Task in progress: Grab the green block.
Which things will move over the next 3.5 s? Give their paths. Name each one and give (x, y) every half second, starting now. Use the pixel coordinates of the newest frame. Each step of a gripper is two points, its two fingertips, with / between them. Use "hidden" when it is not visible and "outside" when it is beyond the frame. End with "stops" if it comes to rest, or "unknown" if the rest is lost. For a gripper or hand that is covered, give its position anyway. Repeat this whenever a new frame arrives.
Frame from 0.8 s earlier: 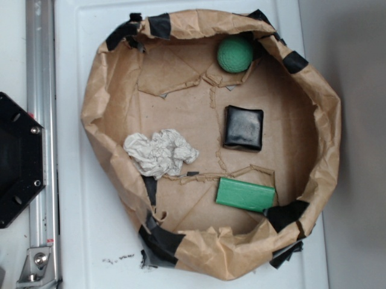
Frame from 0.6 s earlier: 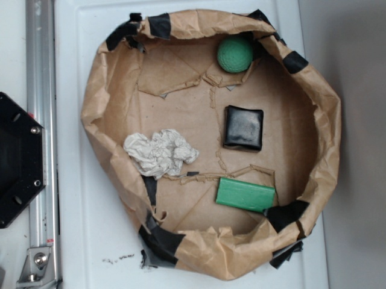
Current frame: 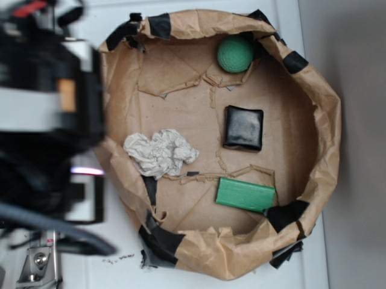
black square block: (243, 128) (243, 128) hidden hidden (242, 128) (241, 127) (238, 120) hidden
black robot gripper: (75, 90)/(72, 160) (185, 89)/(175, 155) (219, 99)/(207, 163) (239, 125)/(229, 188) (238, 152)/(229, 211) (243, 170)/(236, 212) (256, 169)/(249, 201) (232, 123)/(226, 158)

